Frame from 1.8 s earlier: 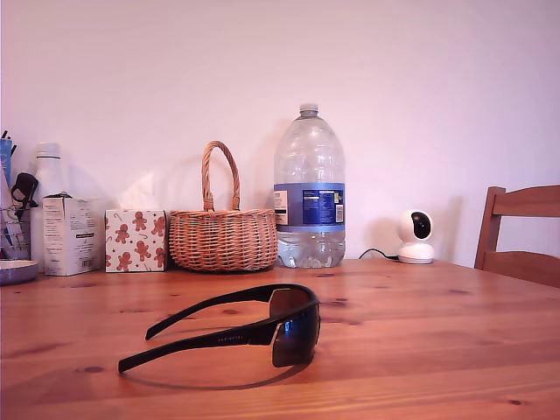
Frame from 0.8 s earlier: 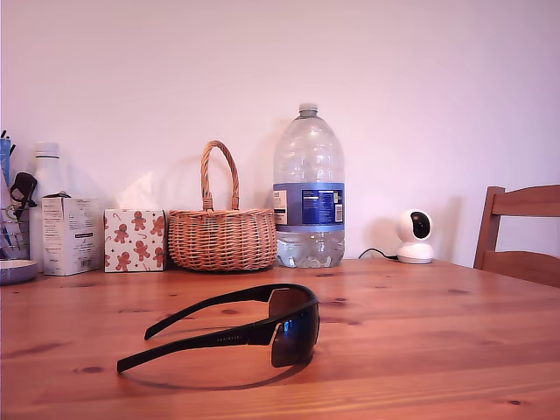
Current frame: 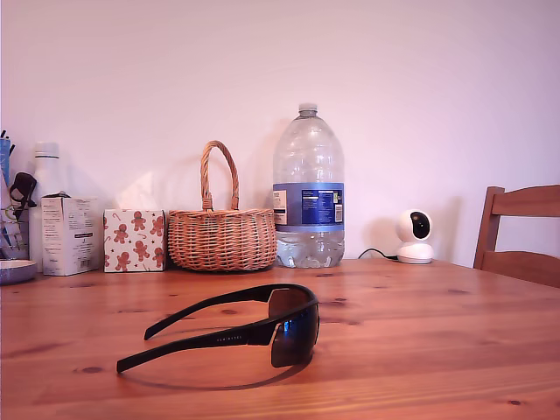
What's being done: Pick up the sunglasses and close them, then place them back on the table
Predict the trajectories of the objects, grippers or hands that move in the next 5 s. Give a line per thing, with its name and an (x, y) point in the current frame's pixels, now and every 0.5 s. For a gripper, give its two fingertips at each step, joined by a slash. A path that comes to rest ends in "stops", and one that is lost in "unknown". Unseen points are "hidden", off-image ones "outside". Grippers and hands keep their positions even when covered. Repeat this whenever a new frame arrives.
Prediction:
robot's left gripper: outside (123, 102)/(123, 102) (242, 110)/(243, 109) (278, 193)/(283, 190) (302, 198)/(341, 176) (297, 233)/(339, 220) (303, 281)/(349, 270) (305, 323)/(351, 315) (311, 322)/(357, 313) (299, 331)/(342, 323) (309, 336)/(342, 329)
robot's right gripper: outside (558, 189)/outside (552, 164)/(553, 164) (548, 154)/(549, 155) (537, 150)/(538, 151) (534, 156)/(535, 157) (534, 161)/(534, 162) stops

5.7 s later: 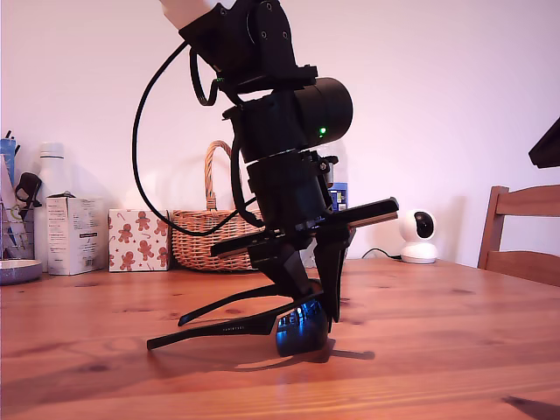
black sunglasses with blue lenses: (248, 319) (248, 303) (241, 261) (263, 191) (257, 228) (246, 266) (247, 212) (262, 214) (268, 214) (294, 196) (297, 192)
robot's left gripper: (327, 326)/(341, 323) (318, 332)/(328, 332) (304, 280)/(310, 280) (306, 186)/(311, 183) (294, 227)/(296, 228) (268, 292)/(268, 296) (256, 248)/(253, 253) (277, 242)/(275, 247) (283, 239)/(281, 244) (302, 227)/(300, 233) (291, 230)/(288, 236)
robot's right gripper: (532, 161)/(533, 161) (533, 161)/(533, 161) (529, 195)/(530, 196) (503, 193)/(504, 193) (473, 178)/(473, 179) (451, 186)/(451, 187) (395, 154)/(395, 173) (348, 153)/(348, 182) (318, 185)/(321, 211) (268, 190)/(272, 219) (272, 159)/(272, 191)

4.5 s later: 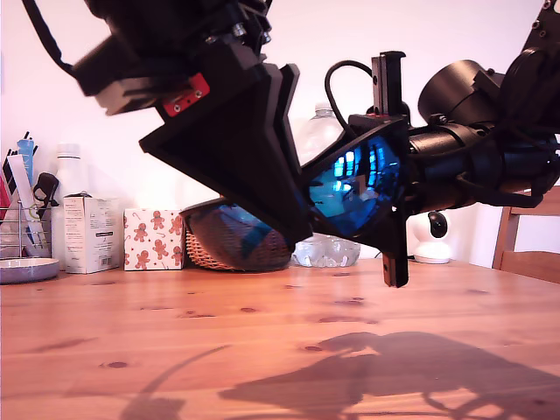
black sunglasses with blue lenses: (294, 196) (297, 192) (302, 177) (359, 135) (376, 121) (394, 108) (374, 118) (334, 138) (313, 148) (291, 158) (288, 159)
robot's left gripper: (302, 227)/(300, 233) (291, 230)/(288, 236) (316, 207)/(315, 212) (390, 156)/(392, 159) (406, 136)/(409, 138) (426, 118)/(429, 119) (399, 135)/(401, 136) (348, 157)/(349, 158) (313, 166)/(314, 168) (310, 172)/(311, 173) (313, 175)/(314, 177)
robot's right gripper: (268, 190)/(272, 219) (272, 159)/(272, 191) (327, 198)/(331, 217) (320, 138)/(320, 166) (325, 144)/(327, 178) (301, 148)/(301, 186) (305, 99)/(295, 143) (306, 103)/(297, 147) (309, 112)/(302, 155) (317, 113)/(309, 153) (348, 154)/(349, 184)

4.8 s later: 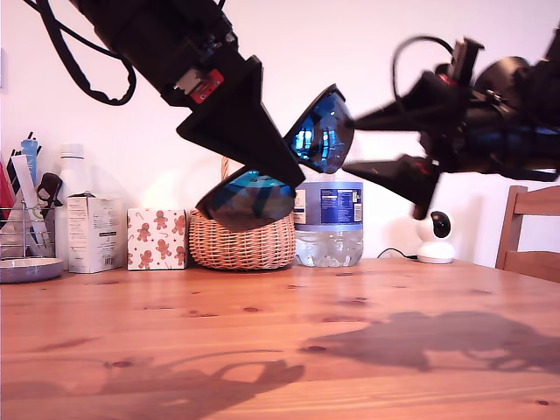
black sunglasses with blue lenses: (278, 164) (303, 151) (328, 138) (326, 136) (314, 141) (297, 157) (288, 174) (264, 189) (235, 210) (219, 279) (223, 324)
robot's left gripper: (301, 177)/(302, 179) (339, 168)/(340, 170) (348, 157)/(349, 160) (348, 157)/(349, 160) (330, 161)/(331, 164) (328, 172)/(329, 174) (320, 188)/(320, 191) (292, 207)/(293, 208) (258, 208)/(262, 208) (233, 327)/(237, 329) (305, 308)/(310, 306)
robot's right gripper: (348, 131)/(343, 166) (321, 173)/(323, 184) (293, 139)/(293, 140) (300, 136)/(300, 137) (294, 138)/(294, 139) (286, 201)/(286, 202) (333, 223)/(333, 223) (368, 215)/(368, 215) (393, 142)/(393, 142) (404, 22)/(405, 23) outside

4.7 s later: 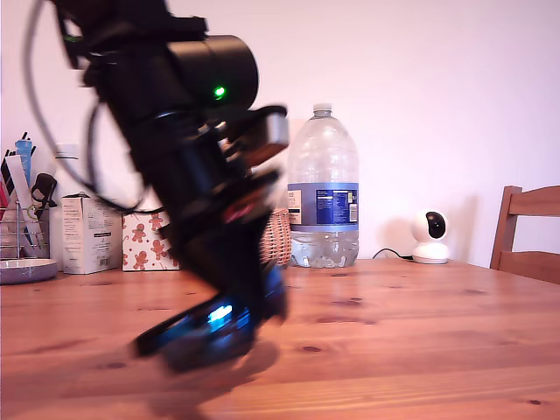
black sunglasses with blue lenses: (214, 319) (228, 327) (242, 334) (257, 339) (274, 337) (297, 334) (324, 332) (326, 332) (327, 332) (332, 331) (333, 331)
robot's left gripper: (263, 318)/(268, 318) (299, 332)/(304, 330) (281, 335)/(303, 326) (269, 276)/(296, 262) (245, 152)/(251, 148) (205, 131)/(205, 131) (162, 50)/(162, 50) (159, 66)/(159, 66) (50, 136)/(50, 136) outside outside
robot's right gripper: outside outside outside outside (450, 71)/(451, 71) outside outside outside outside outside outside

